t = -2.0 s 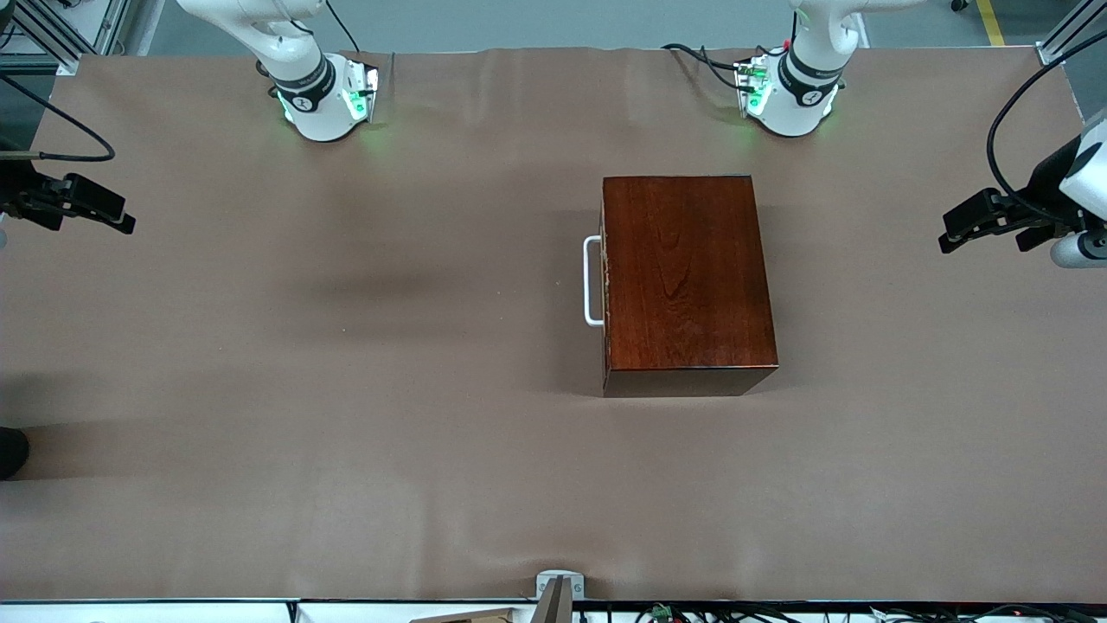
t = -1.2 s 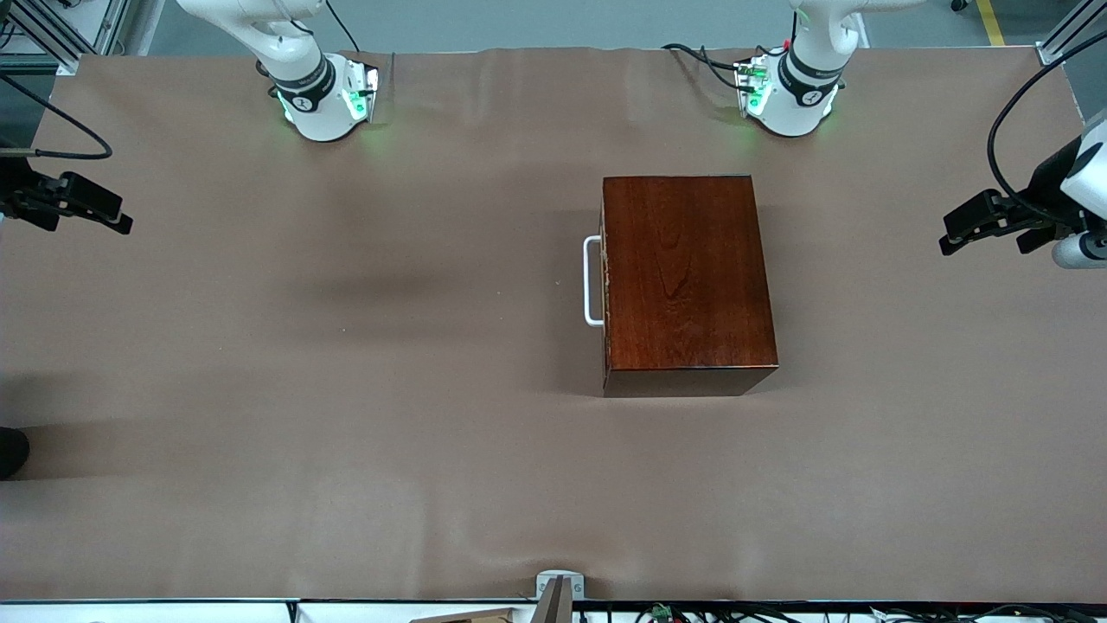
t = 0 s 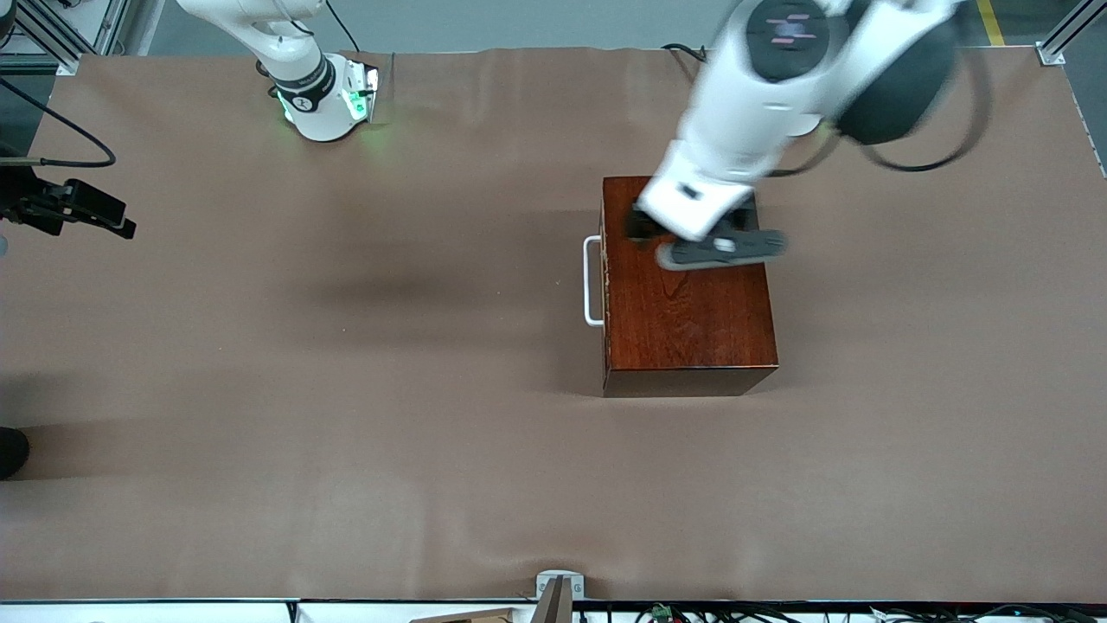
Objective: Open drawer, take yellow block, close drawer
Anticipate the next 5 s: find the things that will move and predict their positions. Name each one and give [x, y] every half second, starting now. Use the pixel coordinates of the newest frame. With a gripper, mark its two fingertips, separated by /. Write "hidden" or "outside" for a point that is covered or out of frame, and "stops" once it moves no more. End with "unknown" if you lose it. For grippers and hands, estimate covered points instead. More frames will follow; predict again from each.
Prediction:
wooden drawer with white handle: [676, 282] [676, 282] [676, 282] [676, 282] [676, 282] [676, 282] [676, 282] [676, 282] [667, 282] [647, 282] [630, 282]
robot's left gripper: [635, 245]/[699, 238] [525, 239]/[582, 229] [512, 252]/[564, 245] [521, 253]/[570, 254] [544, 266]/[591, 266] [553, 278]/[602, 275] [543, 280]/[590, 276] [544, 281]/[591, 277] [530, 282]/[577, 277] [505, 277]/[553, 275] [494, 276]/[543, 274]

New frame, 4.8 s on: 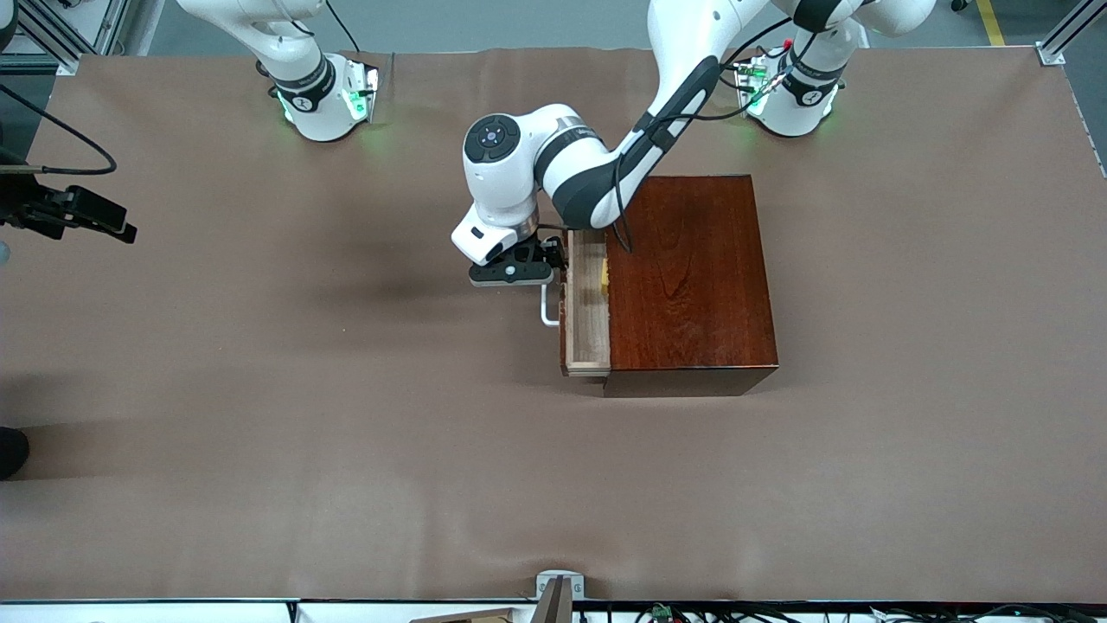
wooden drawer with white handle: [635, 282] [620, 282] [610, 282] [605, 282] [600, 282] [593, 282] [587, 282] stops
yellow block: [616, 277] [601, 277] [591, 277] [587, 277] [582, 277] [575, 277] [570, 275] [561, 276] stops
robot's left gripper: [497, 276]/[545, 274] [483, 276]/[532, 274] [471, 277]/[519, 276] [469, 275]/[518, 275] [463, 273]/[512, 273] [455, 271]/[504, 271] [450, 270]/[499, 270] [437, 268]/[487, 265] [467, 271]/[521, 261] [639, 254]/[705, 247] [823, 256]/[894, 249]
robot's right gripper: [64, 233]/[131, 236] [64, 233]/[131, 237] [65, 233]/[131, 237] [57, 233]/[125, 237] [95, 262]/[160, 265] [137, 280]/[195, 296] [170, 288]/[218, 321] [195, 292]/[240, 325] [222, 284]/[259, 325] [280, 269]/[311, 317] [364, 250]/[392, 300]

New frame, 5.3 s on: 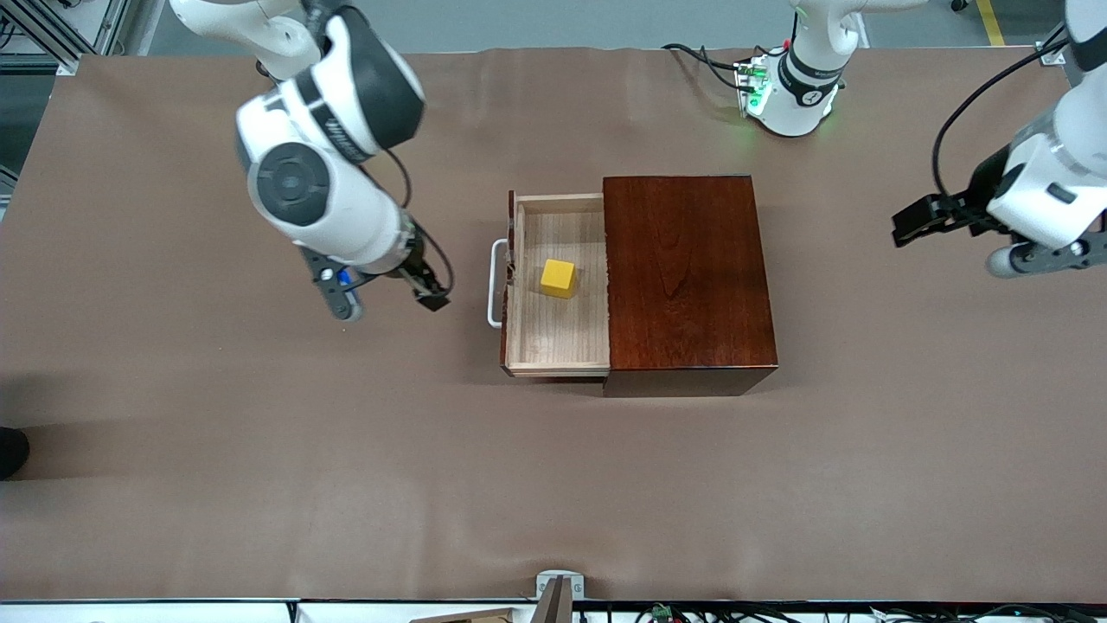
yellow block: [559, 277] [559, 277] [559, 277] [559, 277] [559, 277] [559, 277] [559, 277] [559, 277] [556, 278] [521, 274] [454, 281]
robot's left gripper: [898, 240]/[968, 230] [908, 235]/[980, 231] [908, 244]/[979, 240] [911, 255]/[981, 251] [909, 254]/[979, 250] [908, 254]/[978, 250] [908, 254]/[978, 250] [908, 254]/[978, 250] [908, 254]/[978, 250] [908, 254]/[978, 250] [917, 248]/[990, 244]
robot's right gripper: [415, 244]/[442, 293] [465, 243]/[483, 294] [493, 238]/[505, 288] [520, 254]/[520, 305] [551, 255]/[546, 303] [559, 251]/[554, 299] [562, 255]/[558, 301] [561, 267]/[560, 294] [560, 268]/[560, 296] [523, 263]/[527, 293] [452, 268]/[464, 297]

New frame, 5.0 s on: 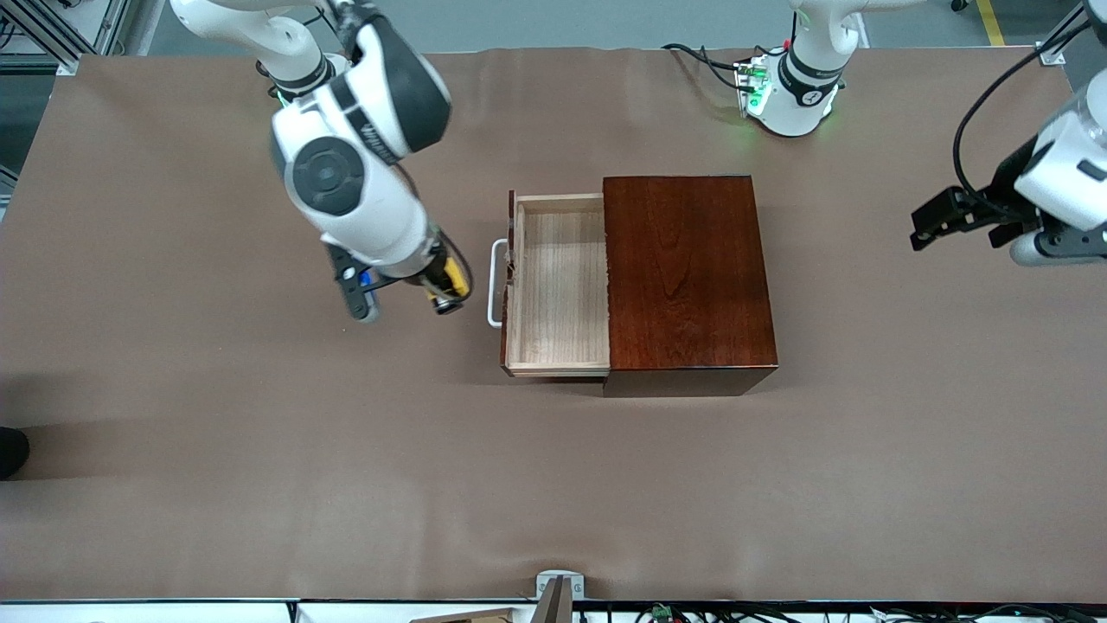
wooden drawer with white handle: [579, 282] [579, 282] [579, 282] [579, 282] [579, 282] [579, 282] [597, 282] [616, 282] [636, 282] [660, 282] [676, 282]
yellow block: [448, 282] [363, 293] [302, 305] [247, 332] [216, 362] [221, 374] [229, 376] [239, 377] stops
robot's left gripper: [916, 246]/[989, 242] [778, 200]/[852, 214] [639, 170]/[703, 199] [526, 185]/[563, 229] [485, 237]/[493, 285] [488, 260]/[486, 306] [496, 263]/[494, 308] [516, 259]/[513, 305] [554, 260]/[552, 307] [578, 263]/[578, 310] [598, 269]/[602, 317]
robot's right gripper: [445, 269]/[457, 298] [360, 284]/[379, 310] [290, 300]/[315, 318] [228, 326]/[257, 334] [207, 358]/[235, 361] [212, 370]/[239, 373] [226, 378]/[252, 381] [229, 376]/[261, 380] [209, 370]/[254, 375] [176, 352]/[228, 354] [160, 318]/[217, 317]

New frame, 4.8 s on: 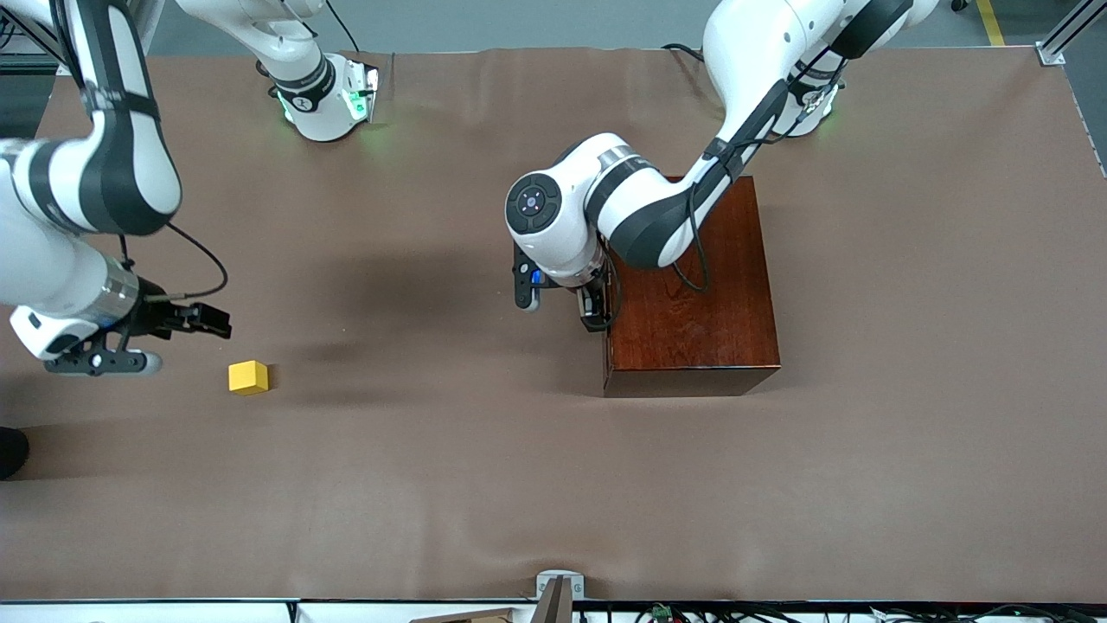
robot's left gripper: [598, 269]/[602, 317] [579, 282]/[584, 329] [551, 280]/[580, 321] [663, 274]/[727, 299] [843, 261]/[919, 268] [925, 270]/[994, 251] [936, 266]/[1008, 252] [943, 253]/[1020, 249] [946, 234]/[1027, 236] [947, 236]/[1028, 238] [942, 251]/[1018, 252]
robot's right gripper: [170, 333]/[225, 333] [133, 277]/[193, 277] [90, 244]/[155, 247] [74, 246]/[139, 251] [62, 249]/[128, 256] [62, 249]/[128, 255] [53, 235]/[120, 242] stops

